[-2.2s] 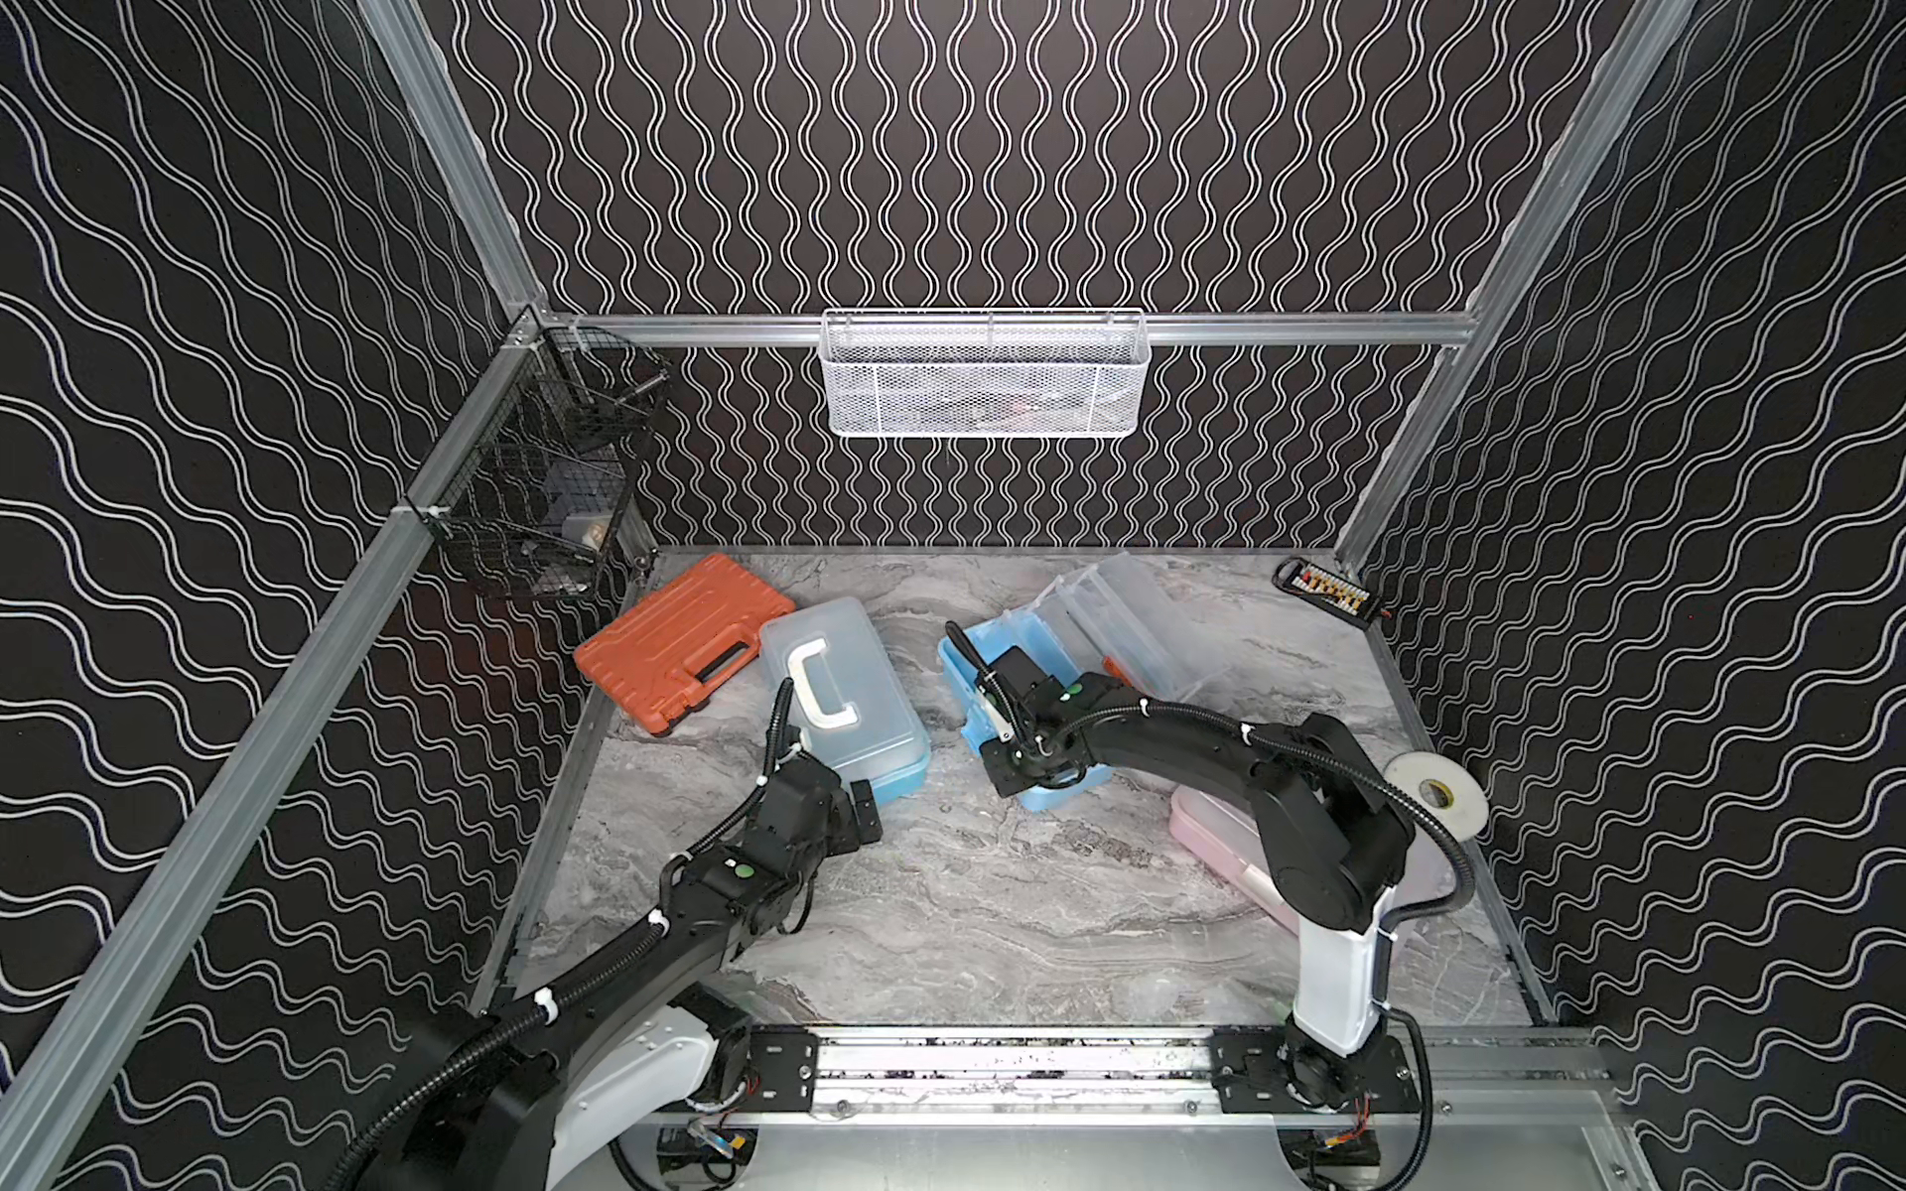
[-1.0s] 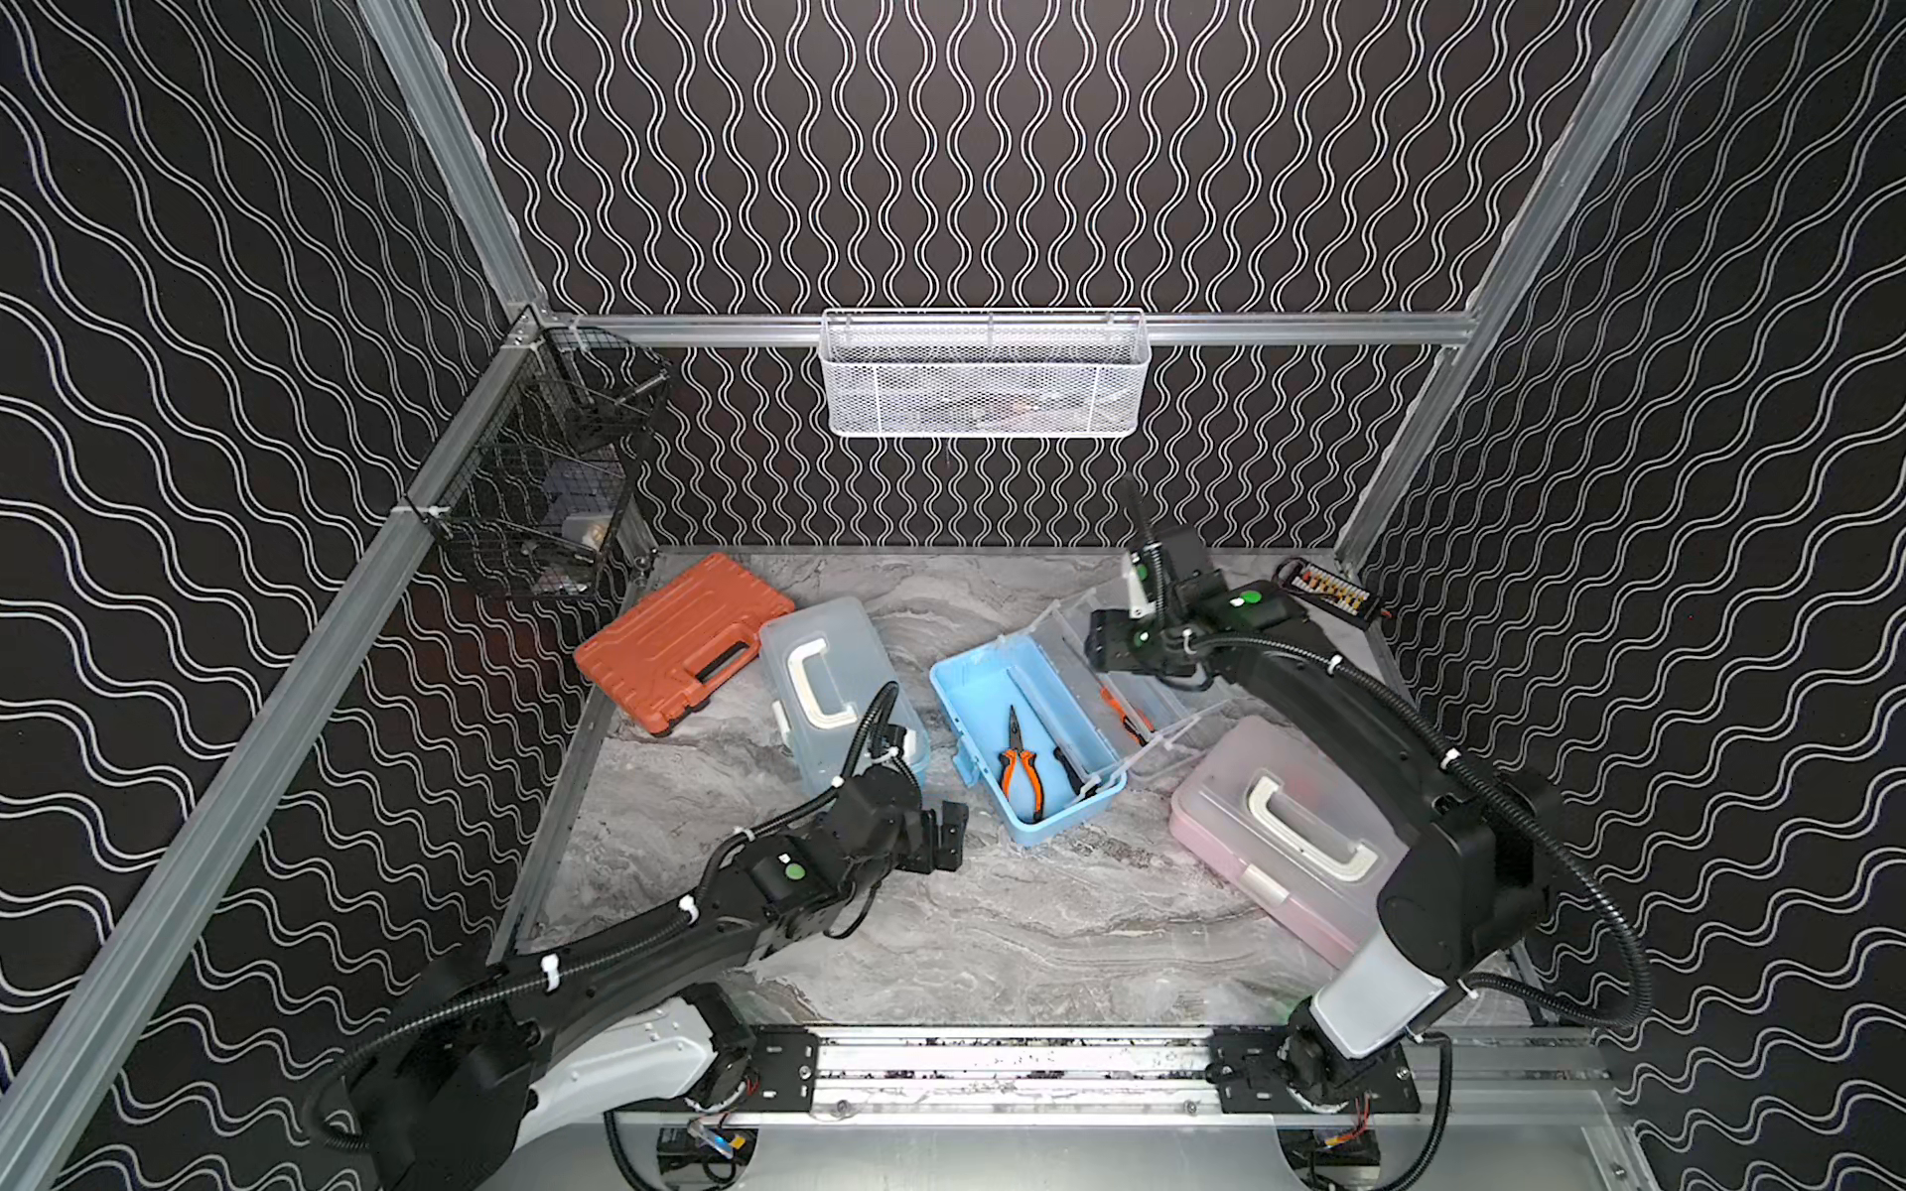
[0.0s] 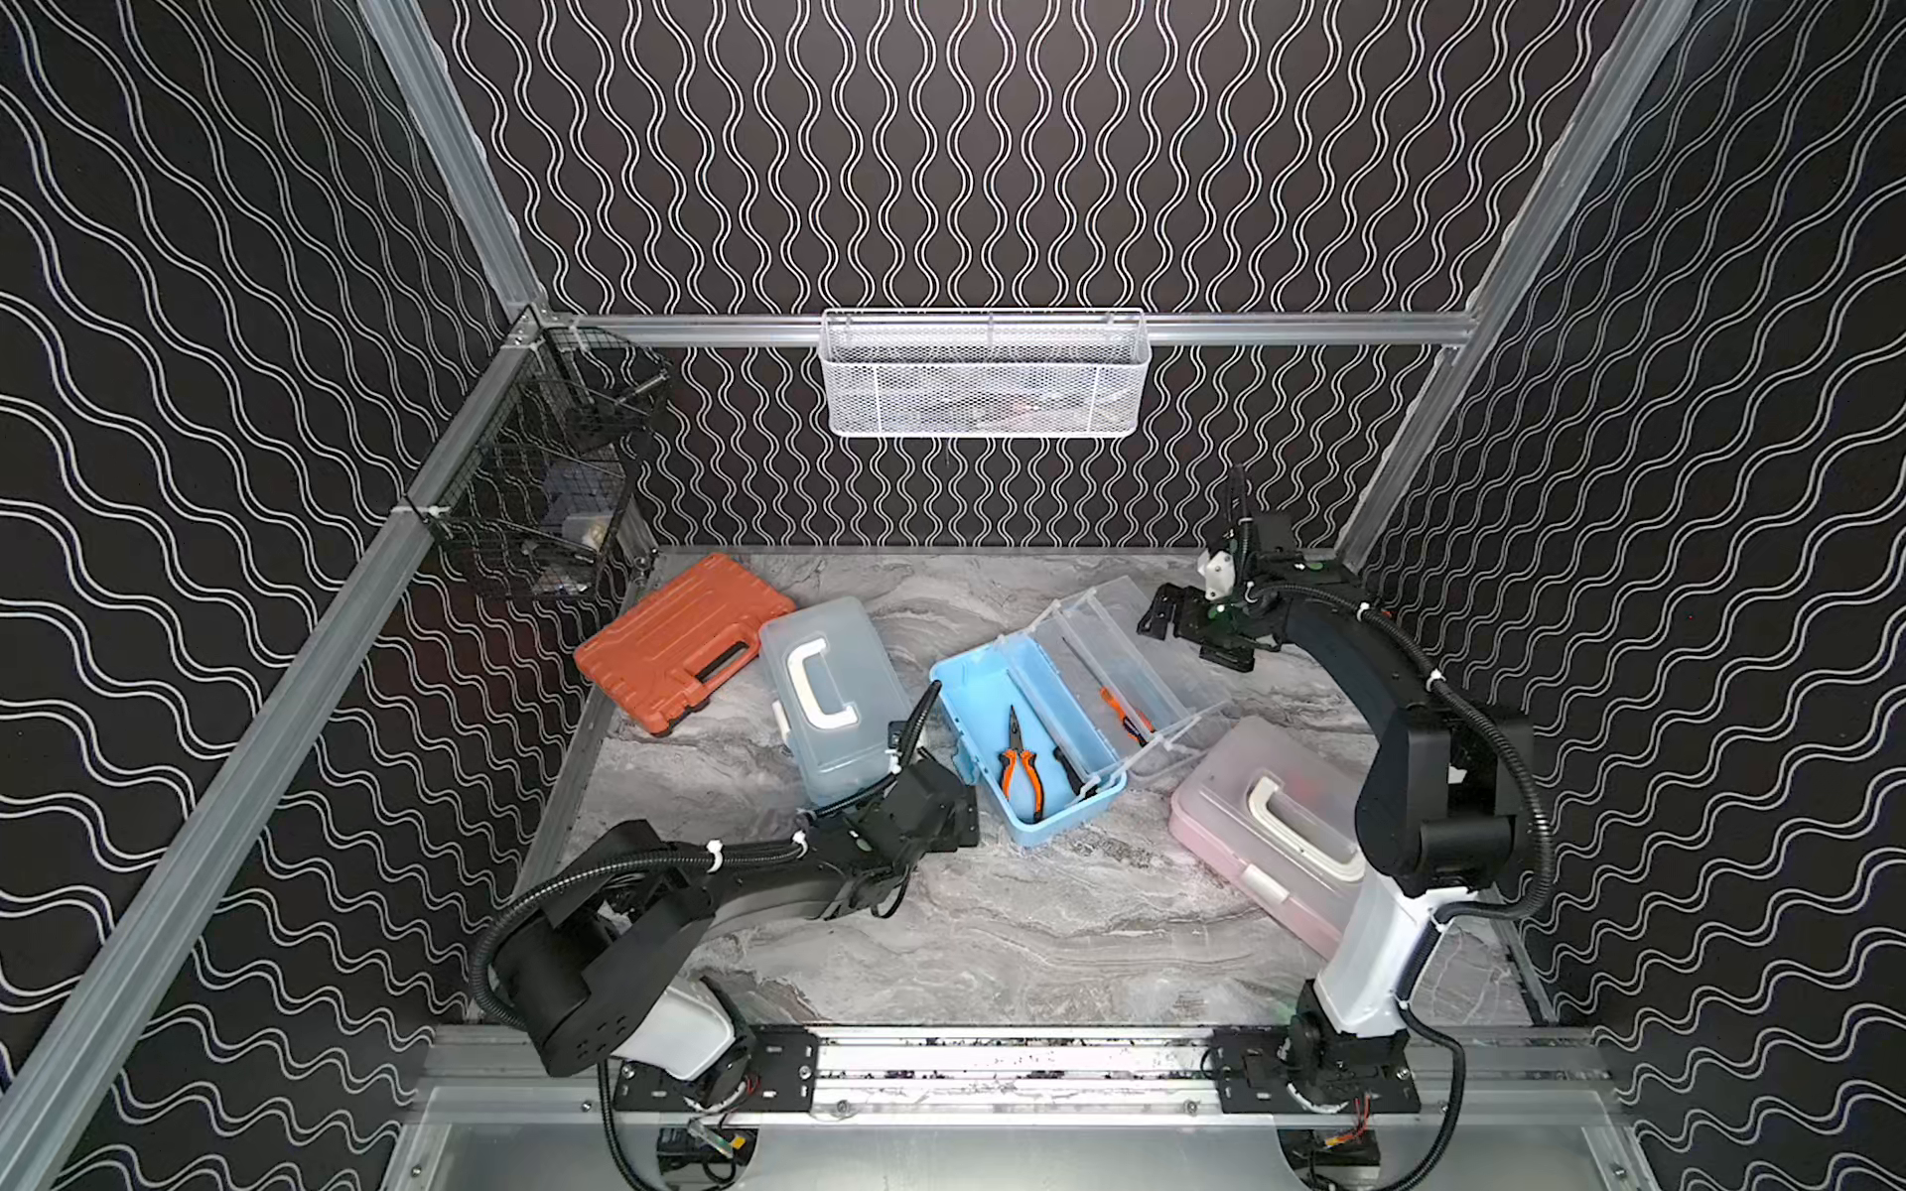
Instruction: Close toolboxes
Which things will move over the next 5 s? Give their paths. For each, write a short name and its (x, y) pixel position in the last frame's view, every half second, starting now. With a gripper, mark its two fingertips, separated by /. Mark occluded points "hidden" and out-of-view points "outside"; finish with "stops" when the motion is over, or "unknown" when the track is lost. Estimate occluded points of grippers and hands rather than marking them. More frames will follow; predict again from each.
blue toolbox with blue handle: (1075, 709) (1075, 709) (1073, 709) (1063, 712) (1058, 712) (1045, 715) (1040, 725) stops
robot's left gripper: (896, 798)/(968, 795) (815, 793)/(886, 771) (818, 794)/(892, 777) (886, 806)/(960, 803) (905, 808)/(976, 805) (910, 806)/(981, 805) (910, 807)/(981, 806) (911, 810)/(983, 810) (924, 803)/(996, 806) stops
robot's right gripper: (1140, 627)/(1199, 651) (1135, 628)/(1193, 652) (1120, 633)/(1177, 655) (1103, 634)/(1162, 652) (1061, 644)/(1122, 652) (1019, 671)/(1089, 663) (1008, 700)/(1080, 685) (1012, 697)/(1085, 681) (1015, 698)/(1088, 679) (1018, 696)/(1090, 672) (1005, 712)/(1074, 682)

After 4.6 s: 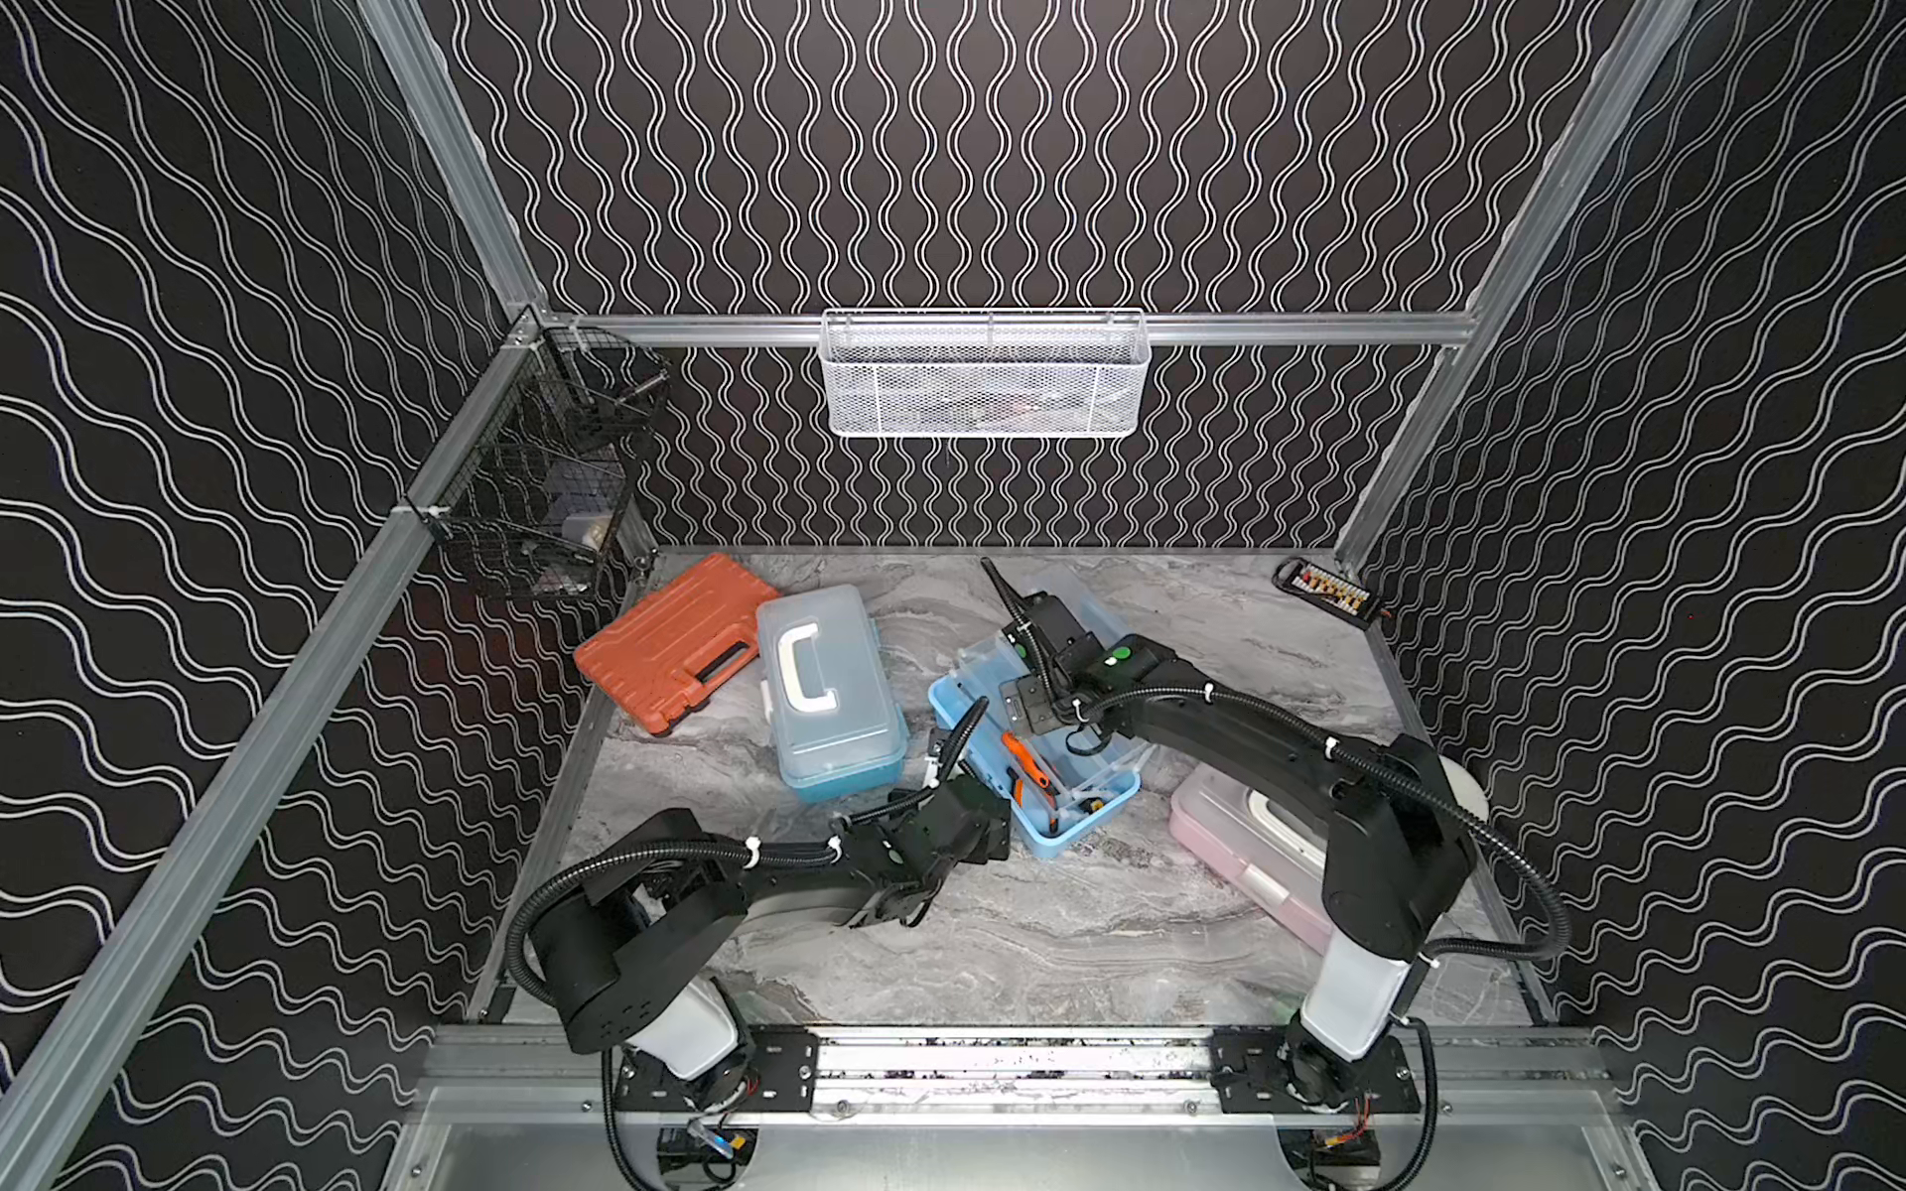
robot's left gripper: (929, 798)/(1003, 804) (933, 797)/(1006, 804) (931, 796)/(1005, 806) (928, 793)/(1002, 803) (914, 797)/(988, 806) (909, 799)/(983, 806) (896, 802)/(971, 809) (876, 802)/(952, 805) (876, 807)/(952, 811) (879, 828)/(952, 837) (940, 807)/(1006, 841)
robot's right gripper: (1019, 703)/(1091, 677) (1002, 709)/(1070, 679) (990, 714)/(1056, 679) (963, 730)/(1028, 700) (950, 741)/(1013, 718) (937, 733)/(998, 716) (921, 759)/(968, 748) (997, 760)/(1066, 739) (1015, 777)/(1078, 759) (1007, 754)/(1071, 740) (1014, 744)/(1081, 729)

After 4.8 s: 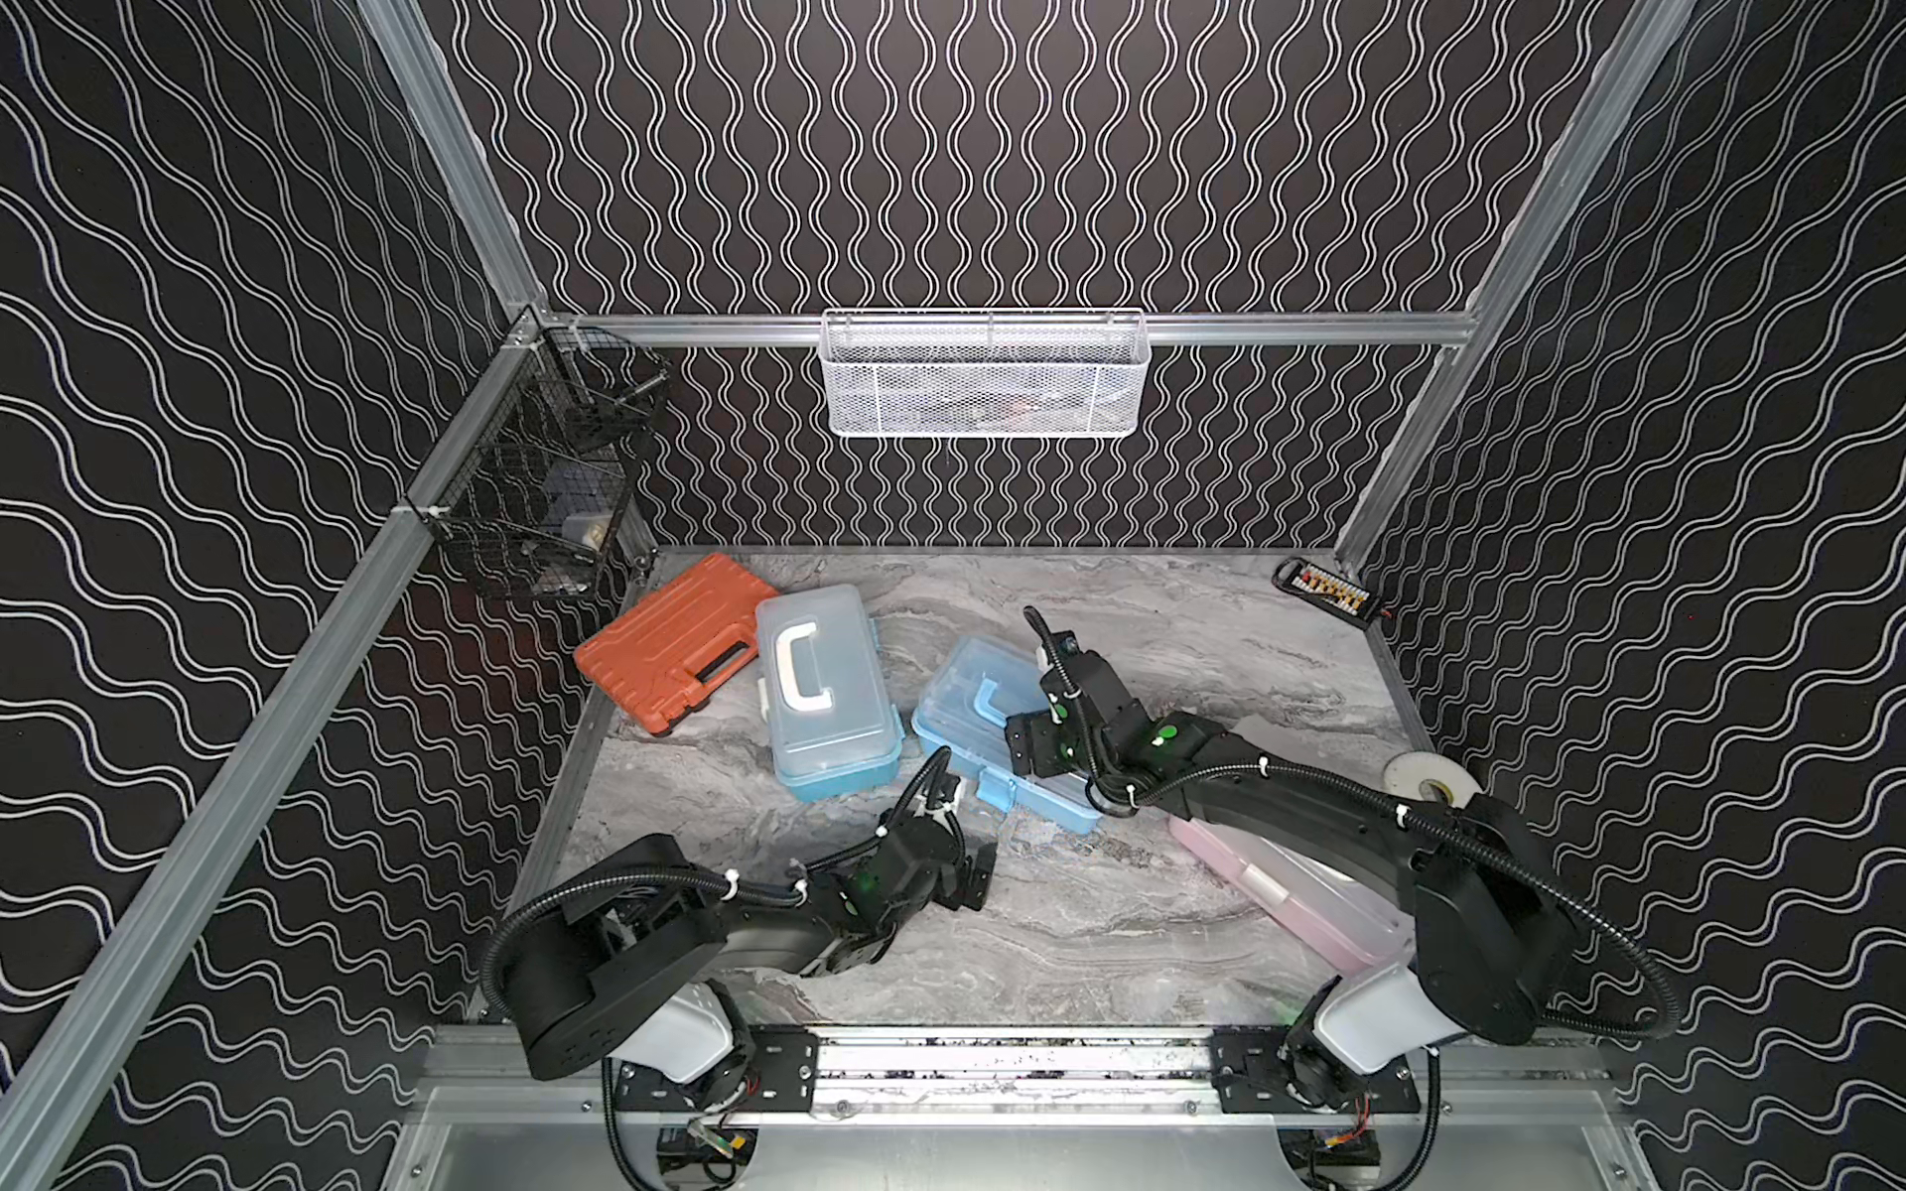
robot's left gripper: (926, 818)/(994, 847) (952, 801)/(1017, 836) (956, 780)/(1024, 804) (949, 773)/(1022, 796) (938, 800)/(1008, 822) (954, 795)/(1024, 816) (950, 790)/(1021, 804) (915, 783)/(990, 789) (926, 765)/(1001, 777) (937, 768)/(1010, 786) (928, 755)/(1002, 773)

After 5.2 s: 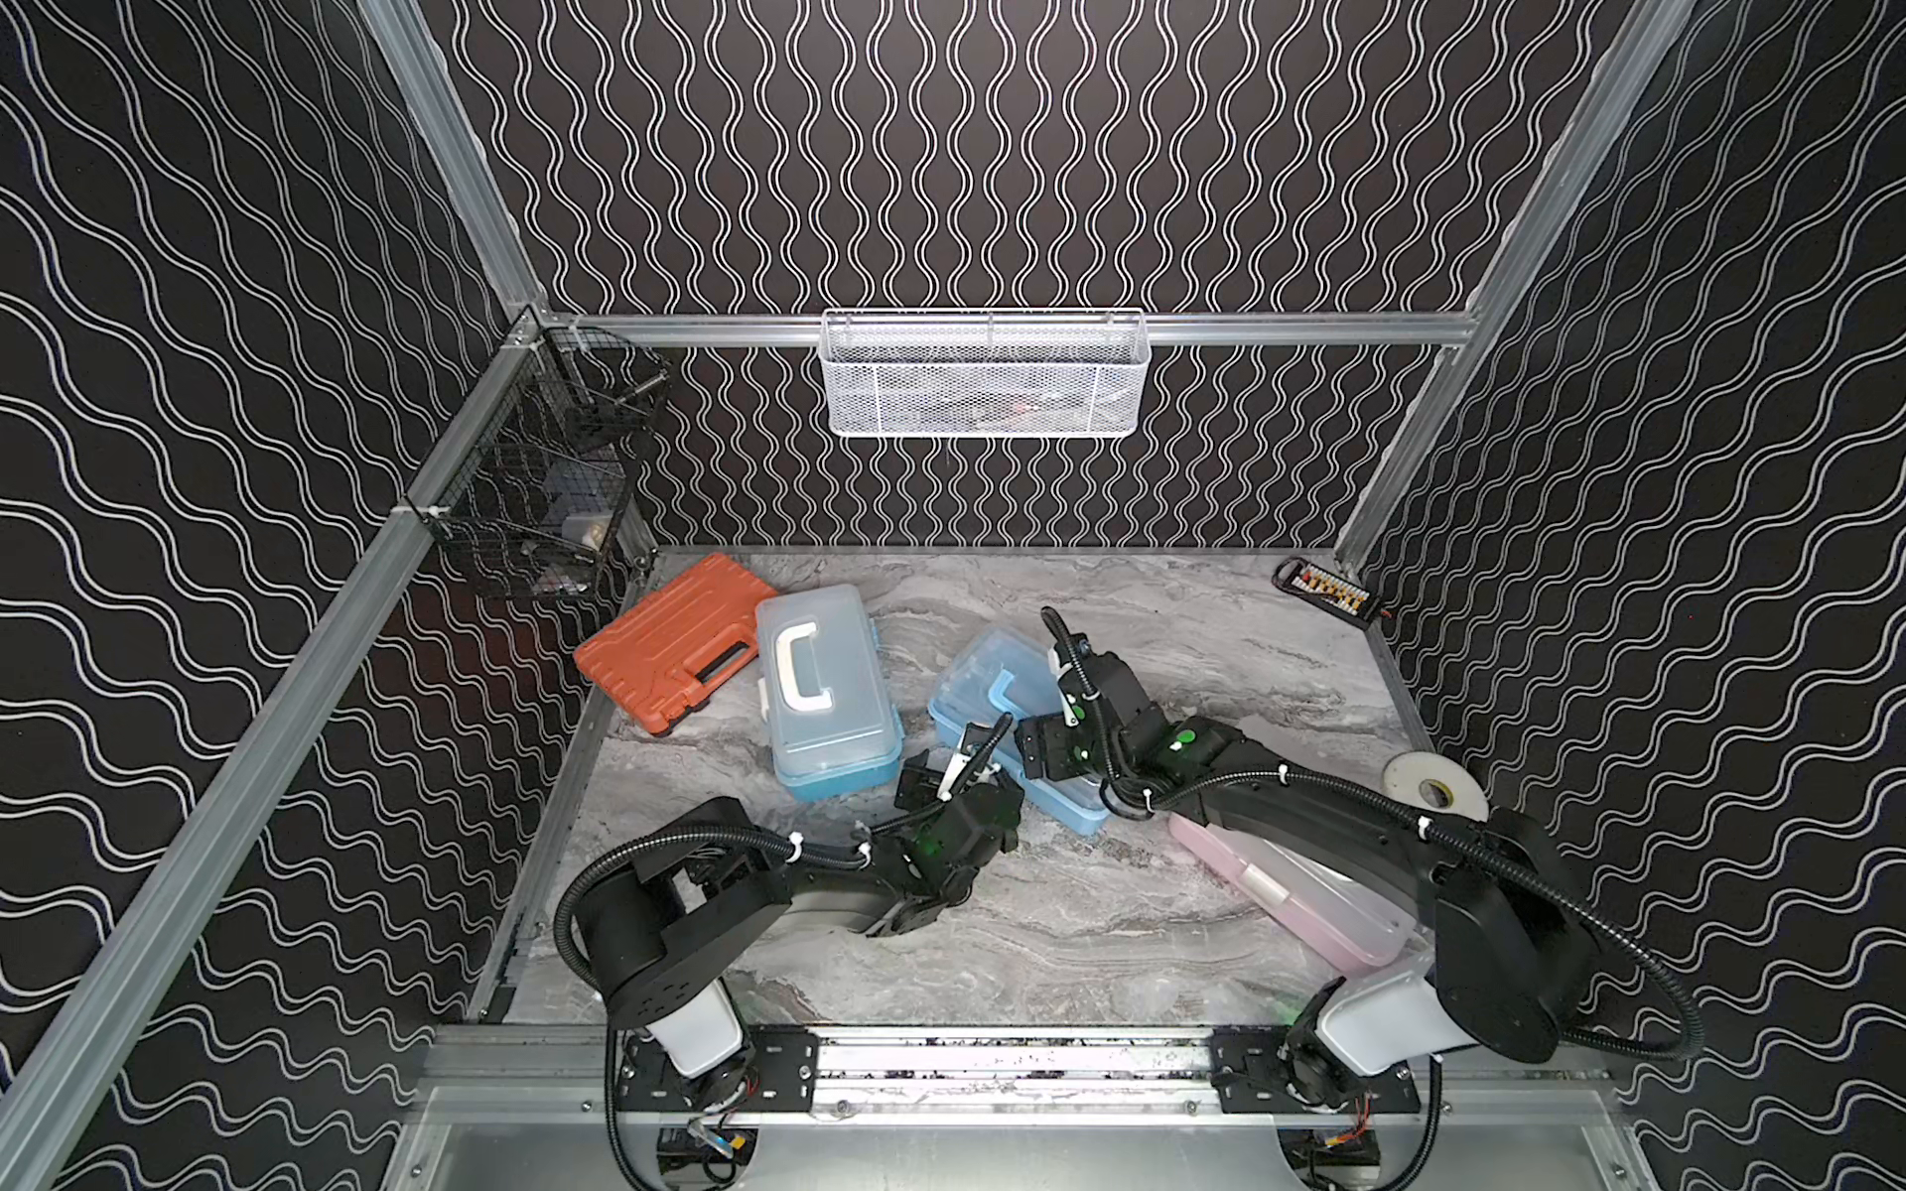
blue toolbox with blue handle: (1030, 729) (1033, 724) (1056, 720) (1070, 715) (1073, 712) (1073, 714) (1064, 720) stops
robot's left gripper: (929, 753)/(1003, 772) (937, 752)/(1010, 771) (937, 736)/(1012, 750) (936, 734)/(1011, 747) (937, 741)/(1012, 752) (964, 749)/(1036, 762) (974, 753)/(1044, 768) (931, 752)/(1005, 766) (912, 738)/(988, 755) (816, 737)/(903, 741) (755, 751)/(844, 747)
robot's right gripper: (1017, 748)/(1082, 734) (1014, 743)/(1077, 729) (1036, 724)/(1102, 716) (1058, 706)/(1124, 702) (1061, 679)/(1129, 677) (1068, 670)/(1134, 668) (1064, 674)/(1128, 672) (1057, 685)/(1122, 684) (1070, 681)/(1140, 680) (1199, 680)/(1278, 700) (1362, 728)/(1431, 789)

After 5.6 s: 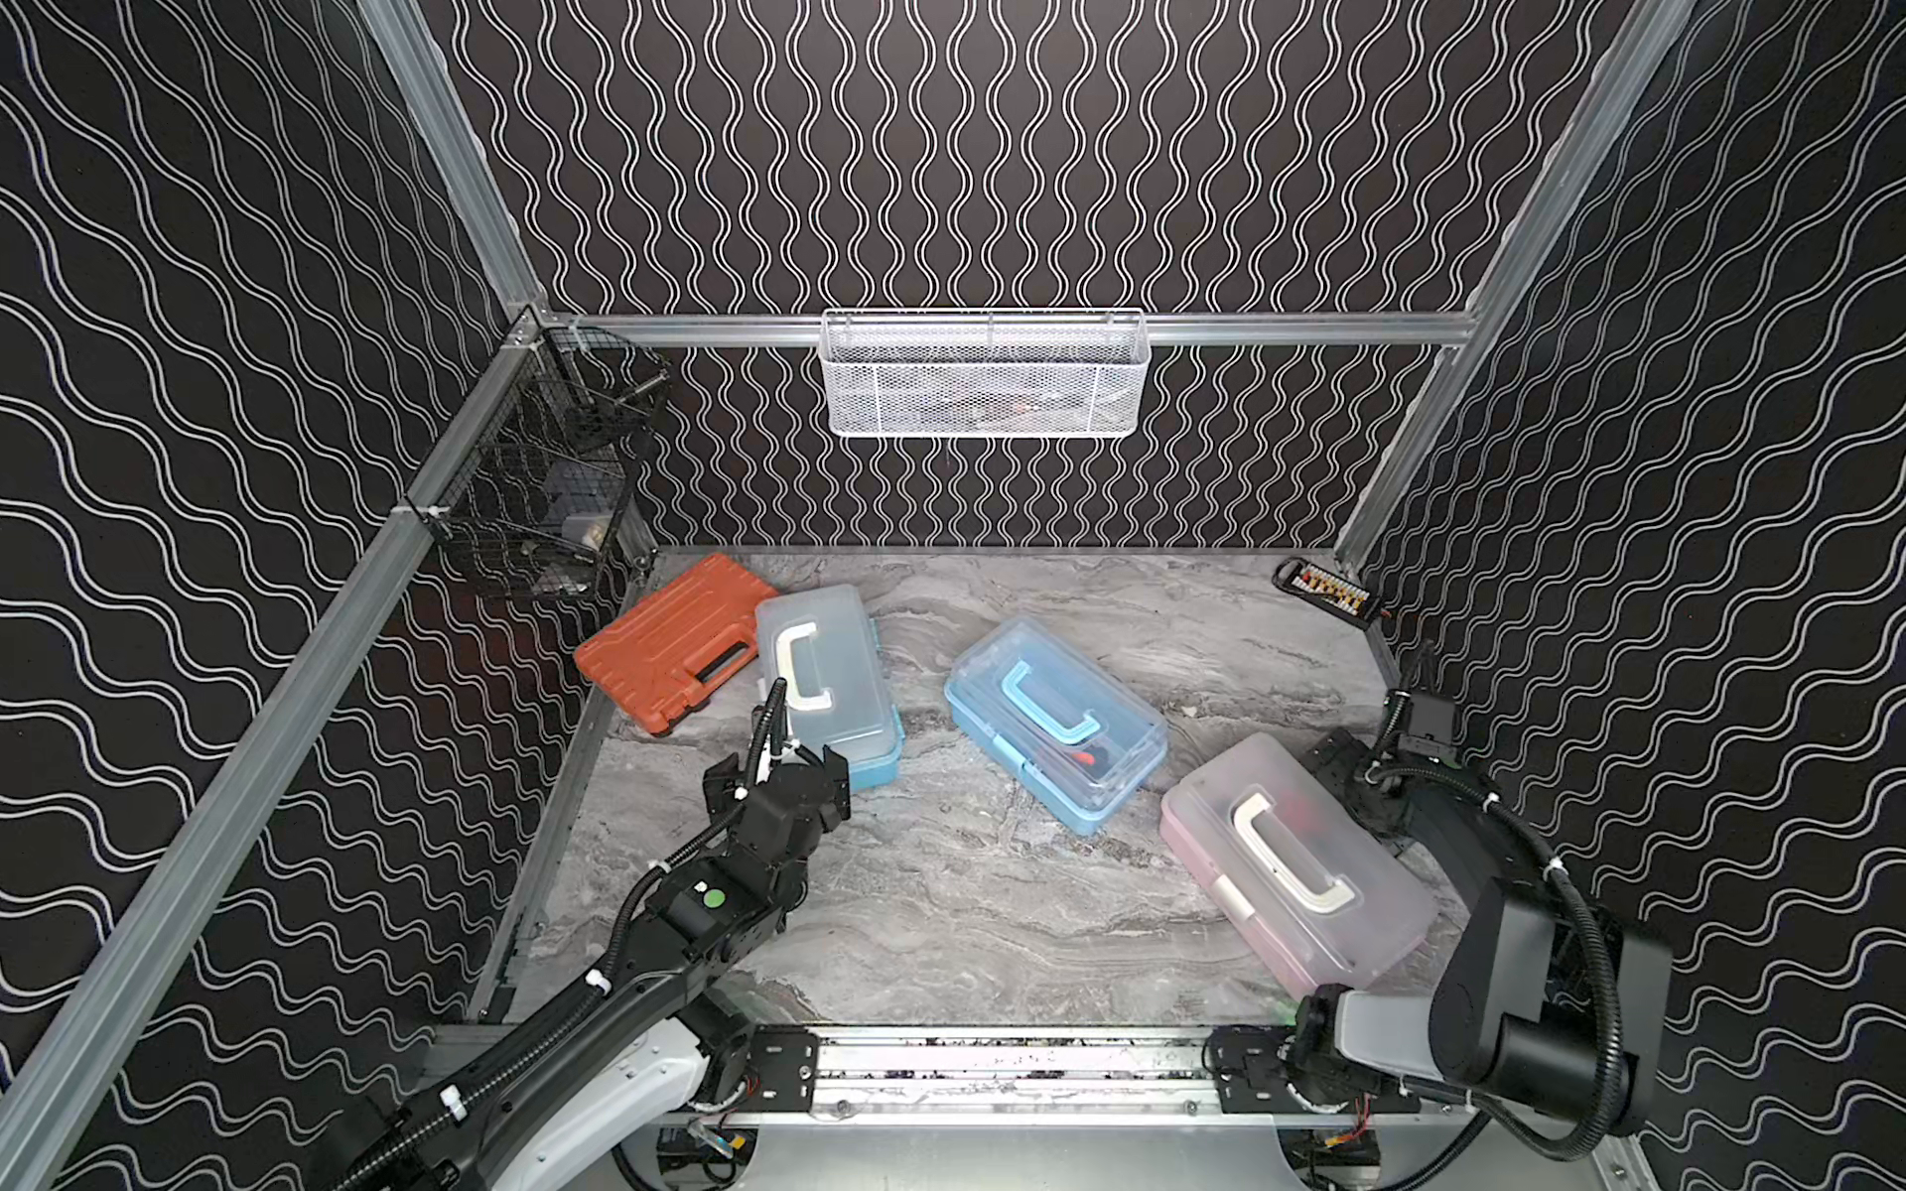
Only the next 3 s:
blue toolbox with white handle: (828, 694) (828, 691) (828, 688) (828, 678) (828, 661) (830, 649) (833, 636)
robot's left gripper: (738, 757)/(825, 750) (718, 767)/(803, 754) (702, 763)/(785, 745) (706, 764)/(786, 752) (706, 749)/(784, 740) (740, 736)/(813, 735) (745, 713)/(817, 712)
robot's right gripper: (1312, 763)/(1371, 822) (1228, 727)/(1293, 764) (1250, 709)/(1321, 737) (1243, 677)/(1312, 698) (1253, 655)/(1323, 675) stops

